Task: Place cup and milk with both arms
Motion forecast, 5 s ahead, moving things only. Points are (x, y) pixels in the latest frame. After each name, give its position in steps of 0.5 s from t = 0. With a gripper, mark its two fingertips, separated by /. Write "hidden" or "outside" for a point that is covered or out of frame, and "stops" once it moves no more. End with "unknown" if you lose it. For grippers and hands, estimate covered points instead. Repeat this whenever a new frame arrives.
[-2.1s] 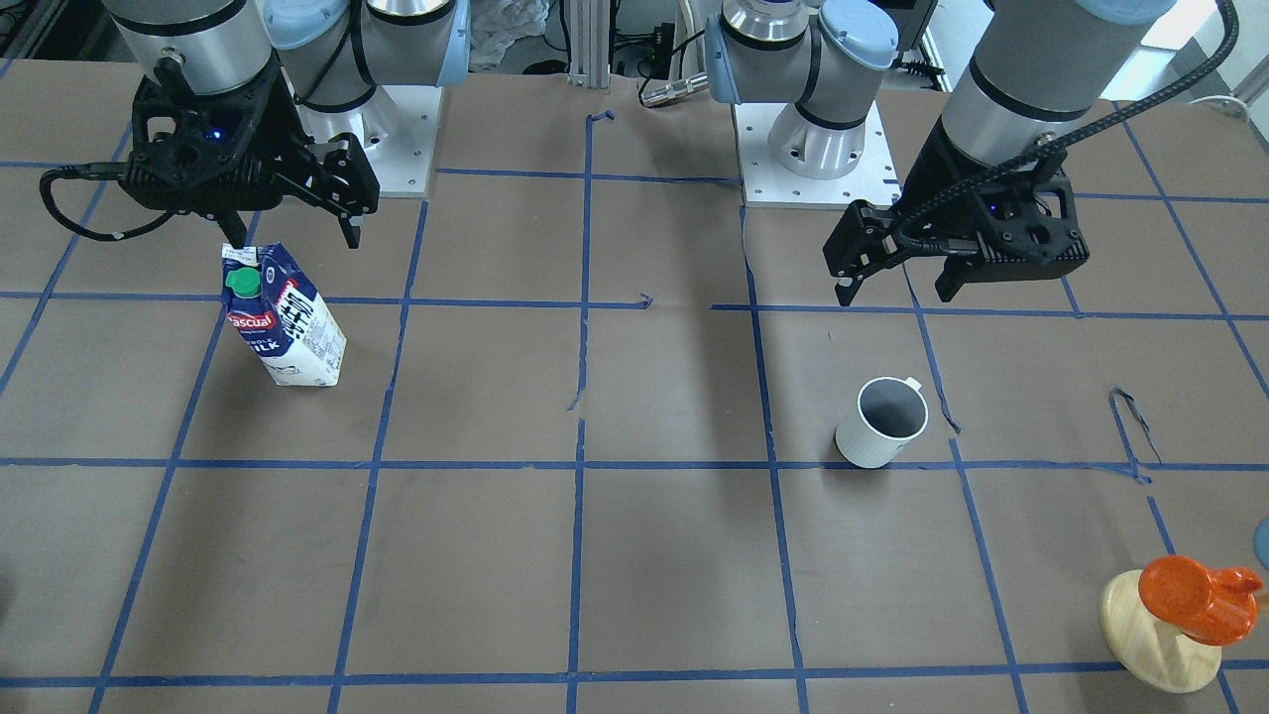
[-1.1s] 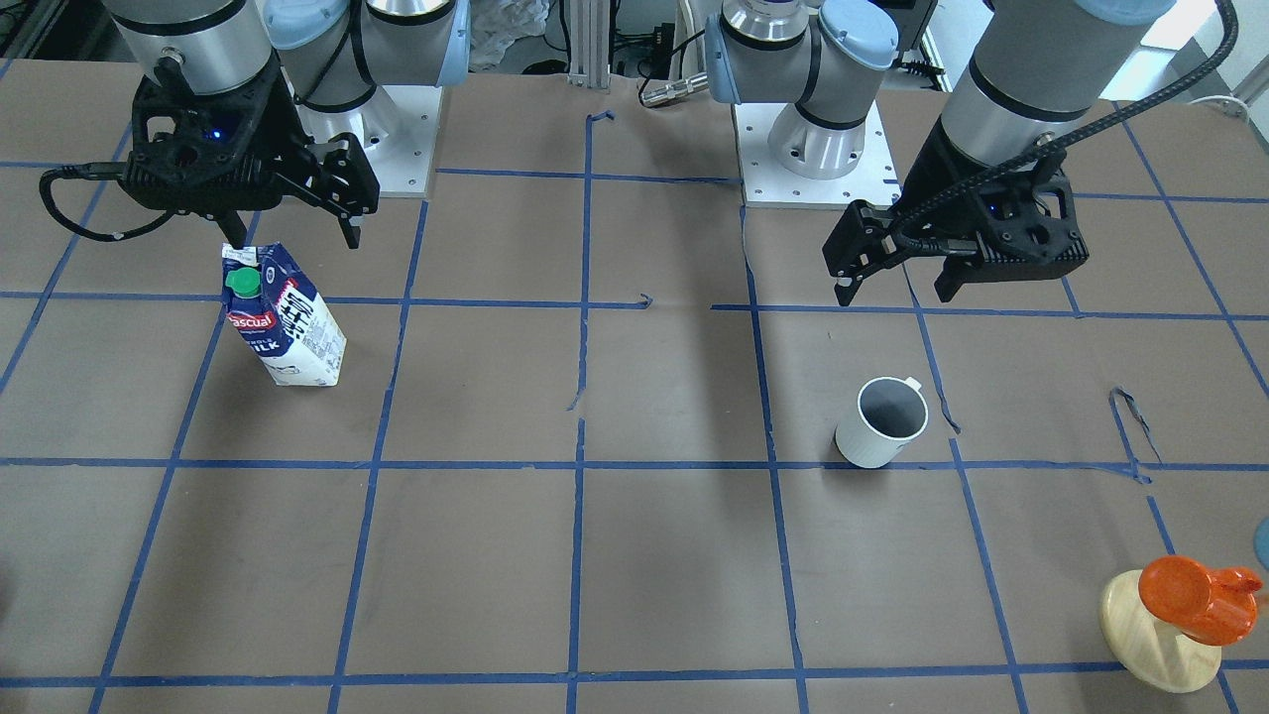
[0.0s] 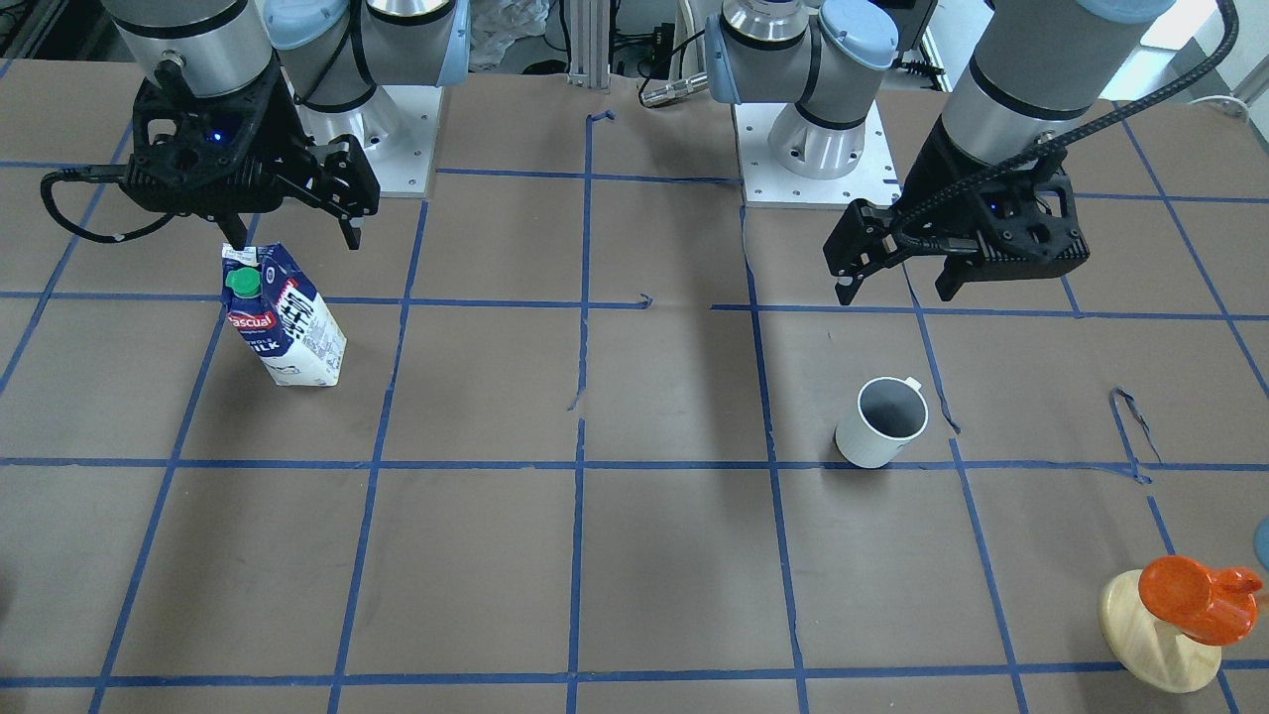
blue and white milk carton: (283, 319) (283, 319) (283, 319) (283, 319) (283, 319) (283, 319) (281, 321) (274, 326) (266, 333) (257, 341) (264, 348)
white mug: (882, 422) (882, 422) (882, 422) (882, 422) (882, 422) (882, 422) (884, 426) (889, 437) (839, 430) (761, 414) (704, 399)
robot's left gripper: (936, 294)/(845, 299) (935, 294)/(844, 298) (929, 305)/(838, 306) (909, 370)/(827, 371) (899, 409)/(826, 409) (885, 404)/(832, 404) (866, 411)/(860, 411) (871, 420)/(868, 420) (852, 427)/(849, 428) (747, 406)/(743, 406) (628, 366)/(625, 368)
robot's right gripper: (352, 243)/(248, 243) (327, 248)/(225, 246) (236, 248)/(138, 241) (241, 245)/(157, 238) (270, 248)/(195, 241) (294, 254)/(223, 249) (294, 267)/(228, 262) (279, 272)/(250, 270) (252, 275)/(226, 272) (254, 276)/(226, 275) (281, 296)/(251, 295)

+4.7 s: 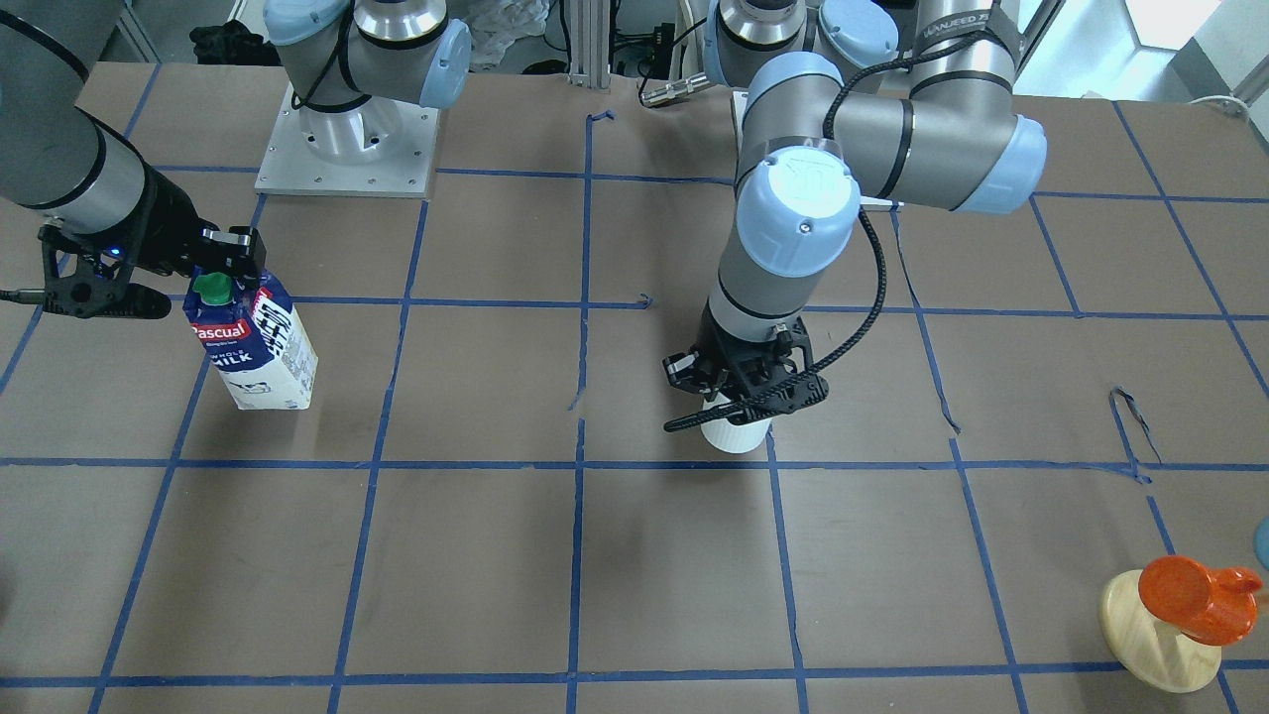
blue and white milk carton: (254, 343) (268, 351) (283, 358) (298, 366) (332, 367) (388, 372) (450, 379) (503, 382) (521, 369) stops
white mug: (738, 409) (689, 394) (641, 380) (592, 366) stops
robot's left gripper: (715, 394)/(712, 395) (597, 352)/(594, 353) (562, 351)/(559, 352) (556, 366)/(552, 367) (580, 368)/(538, 384) (686, 354)/(613, 376) (790, 319)/(707, 329) (875, 300)/(787, 307) (887, 280)/(797, 287) stops
robot's right gripper: (259, 280)/(229, 279) (292, 300)/(262, 298) (302, 304)/(272, 303) (306, 303)/(276, 302) (336, 304)/(306, 303) (400, 309)/(371, 308) (473, 329)/(445, 326) (516, 327)/(489, 324) (534, 315)/(507, 312) (537, 316)/(486, 311) (501, 331)/(421, 323)

